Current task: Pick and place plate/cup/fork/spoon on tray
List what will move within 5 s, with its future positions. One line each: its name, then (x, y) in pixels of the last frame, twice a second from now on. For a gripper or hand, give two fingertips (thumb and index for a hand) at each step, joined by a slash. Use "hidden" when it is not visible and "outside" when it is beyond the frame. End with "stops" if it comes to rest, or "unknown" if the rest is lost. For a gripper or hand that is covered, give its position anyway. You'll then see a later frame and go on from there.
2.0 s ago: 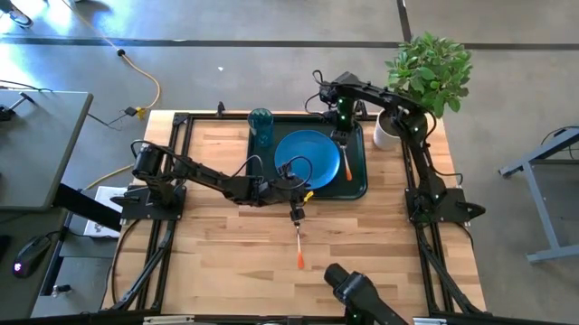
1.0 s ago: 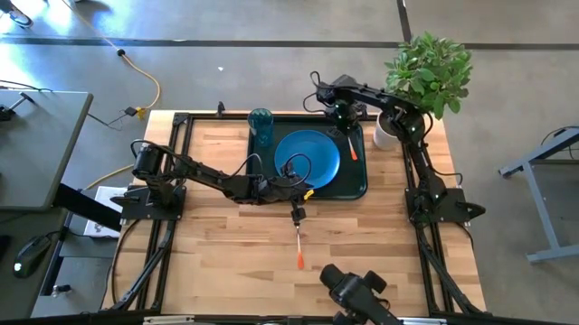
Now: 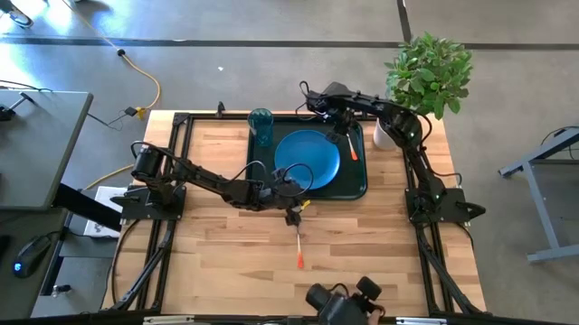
orange-handled spoon: (350, 140) (350, 140) (350, 140) (350, 140) (350, 140) (353, 147) (358, 155) (360, 161) stops
robot's right gripper: (349, 132)/(351, 129) (323, 134)/(325, 132) (340, 136)/(343, 134) (346, 131)/(350, 129) (347, 136)/(350, 134) (347, 141)/(348, 140) (355, 152)/(355, 152) (360, 157)/(360, 157) (356, 179)/(356, 179) (341, 163)/(341, 163) (371, 170)/(371, 170)

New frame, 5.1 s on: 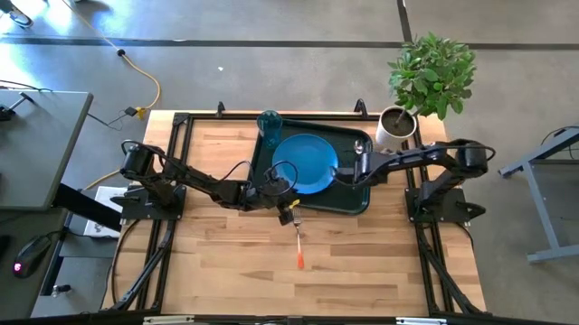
orange-handled spoon: (360, 161) (355, 159) (351, 157) (349, 153) (345, 147) (342, 144) stops
orange-handled fork: (299, 244) (299, 244) (299, 244) (299, 244) (299, 244) (299, 244) (299, 244) (307, 225) (322, 193) (334, 162) (332, 152)
dark green tray: (311, 166) (306, 164) (302, 163) (300, 161) (298, 158) stops
blue plate: (305, 164) (302, 163) (299, 162) (297, 161) (294, 157) (292, 155) stops
translucent teal cup: (270, 129) (266, 129) (263, 129) (260, 128) (255, 127) (252, 126) stops
robot's left gripper: (299, 191)/(300, 193) (299, 182)/(300, 185) (297, 183)/(299, 186) (293, 180)/(295, 182) (295, 183)/(296, 185) (280, 168)/(282, 170) (265, 158)/(267, 160) (270, 160)/(272, 163) (272, 163)/(274, 165) (276, 165)/(278, 168) (276, 165)/(278, 167)
robot's right gripper: (377, 171)/(377, 171) (367, 168)/(367, 168) (349, 145)/(349, 145) (346, 197)/(346, 197) (344, 207)/(344, 207) (315, 211)/(316, 209) (297, 228)/(304, 223) (304, 234)/(309, 230) (328, 208)/(328, 207) (331, 155)/(331, 155) (335, 143)/(335, 143)

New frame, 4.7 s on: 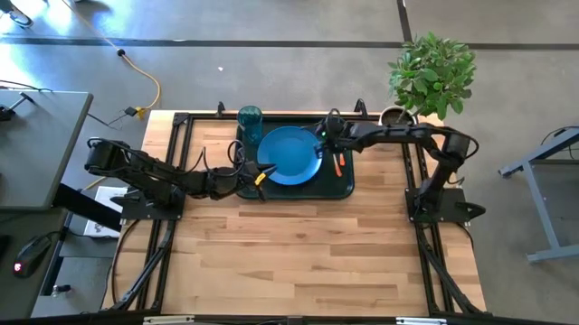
robot's right gripper: (330, 147)/(330, 147) (335, 144)/(336, 143) (319, 159)/(320, 157) (309, 197)/(310, 195) (306, 194)/(306, 192) (313, 165)/(314, 164) (320, 177)/(321, 176) (337, 166)/(338, 165) (339, 153)/(340, 152) (340, 166)/(340, 166) (334, 171)/(334, 171)

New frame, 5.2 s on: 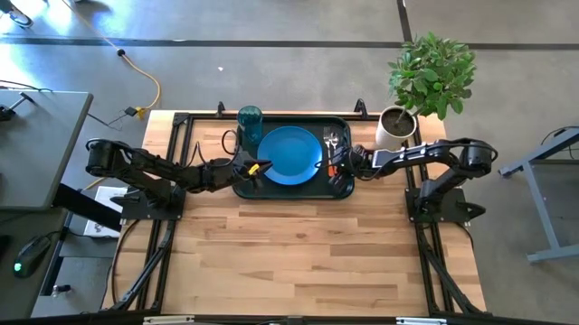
robot's left gripper: (272, 162)/(273, 163) (272, 162)/(273, 164) (271, 163)/(273, 165) (271, 160)/(272, 162) (271, 159)/(272, 161) (255, 167)/(255, 167) (240, 167)/(240, 167) (239, 176)/(239, 176) (235, 176)/(235, 176) (226, 175)/(226, 175) (229, 177)/(229, 177)
robot's right gripper: (337, 168)/(337, 168) (336, 170)/(336, 170) (337, 176)/(337, 176) (334, 172)/(334, 172) (329, 172)/(329, 172) (356, 179)/(356, 179) (379, 179)/(379, 179) (369, 189)/(369, 189) (365, 196)/(365, 196) stops

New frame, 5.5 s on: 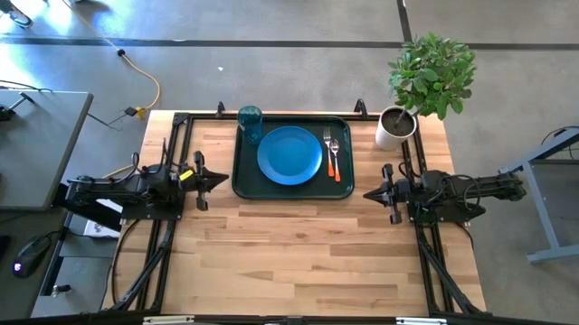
human hand: outside outside outside outside outside outside outside (0, 302)/(5, 288) (2, 268)/(23, 242) stops
robot's left gripper: (229, 177)/(229, 177) (224, 161)/(224, 161) stops

